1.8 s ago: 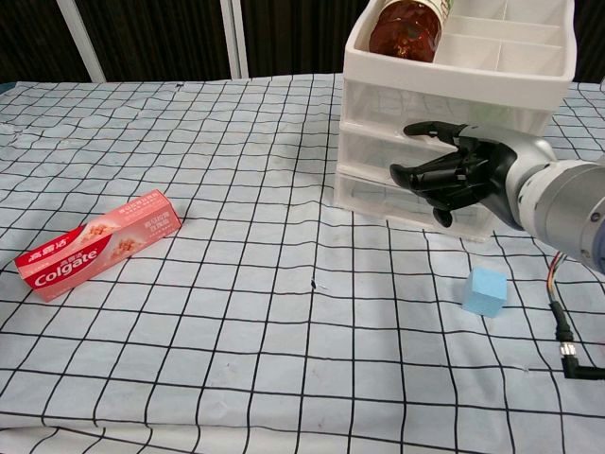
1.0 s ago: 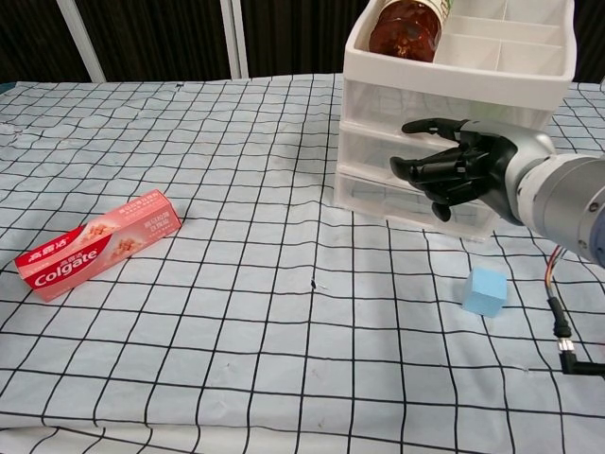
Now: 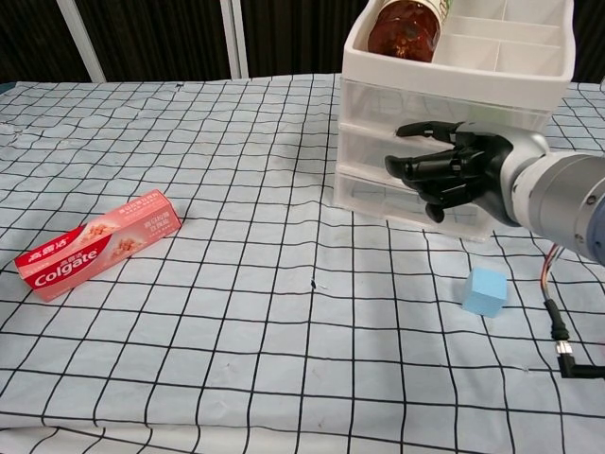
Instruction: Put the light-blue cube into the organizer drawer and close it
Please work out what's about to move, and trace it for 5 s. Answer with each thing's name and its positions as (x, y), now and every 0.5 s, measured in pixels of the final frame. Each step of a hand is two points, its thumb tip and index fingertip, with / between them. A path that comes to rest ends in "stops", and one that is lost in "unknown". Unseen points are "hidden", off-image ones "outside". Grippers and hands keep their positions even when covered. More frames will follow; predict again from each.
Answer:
translucent plastic drawer: (445, 101) (442, 113) (442, 114) (442, 114) (442, 114) (438, 121) (435, 134) (434, 139) stops
black and silver robot hand: (387, 160)/(397, 132) (385, 178)/(390, 147) (382, 200)/(392, 149) (407, 167)/(406, 90) (440, 172)/(439, 105) (453, 171)/(443, 128) (452, 177)/(437, 132) (470, 186)/(456, 113) outside (596, 326)/(577, 233) (554, 335)/(537, 253)

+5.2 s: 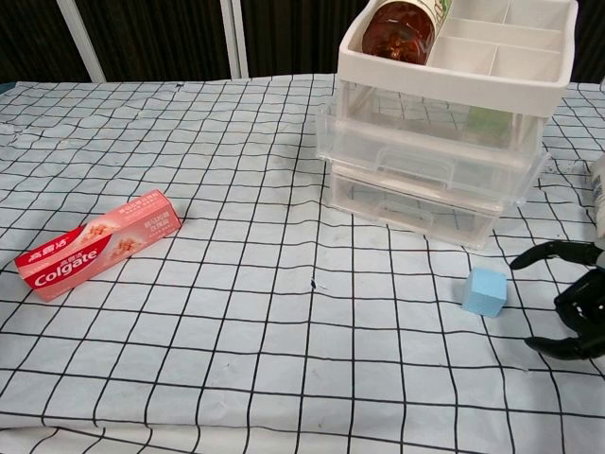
light-blue cube: (485, 291) (485, 291) (485, 291) (487, 294) (530, 258) (577, 157) (528, 90) (468, 109) (458, 129) (456, 135) (456, 135)
black and silver robot hand: (527, 341)/(511, 266) (511, 320)/(504, 263) (488, 316)/(485, 269) (482, 308)/(486, 273) (528, 271)/(530, 229) (580, 173)/(584, 125) (525, 104)/(537, 61) (467, 113)/(474, 68) (474, 113)/(472, 61) (463, 129)/(494, 107) (418, 203)/(461, 195)

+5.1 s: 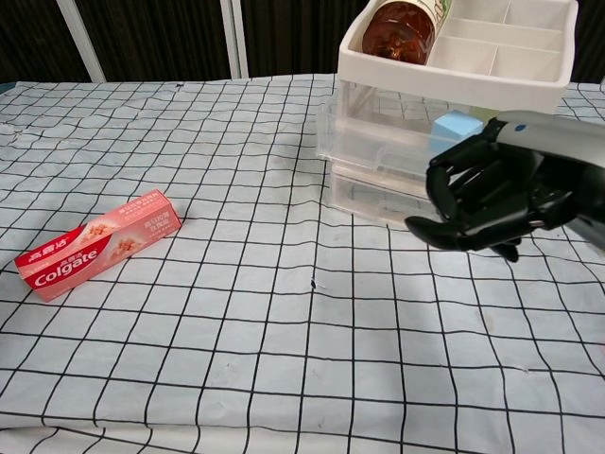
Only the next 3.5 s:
light-blue cube: (456, 135) (456, 135) (456, 135) (457, 128) (462, 111) (465, 106) (471, 101) (471, 105)
translucent plastic drawer: (434, 139) (434, 139) (434, 139) (437, 129) (444, 108) (448, 101) (456, 95) (456, 99)
bottle of brown tea: (406, 23) (406, 23) (406, 23) (406, 23) (407, 23) (410, 21) (418, 18) (418, 20)
black and silver robot hand: (406, 222)/(448, 215) (346, 223)/(381, 219) (320, 217)/(348, 211) (320, 188)/(343, 184) (353, 176)/(375, 171) (377, 175)/(398, 170) (396, 174)/(418, 169) (409, 195)/(433, 191)

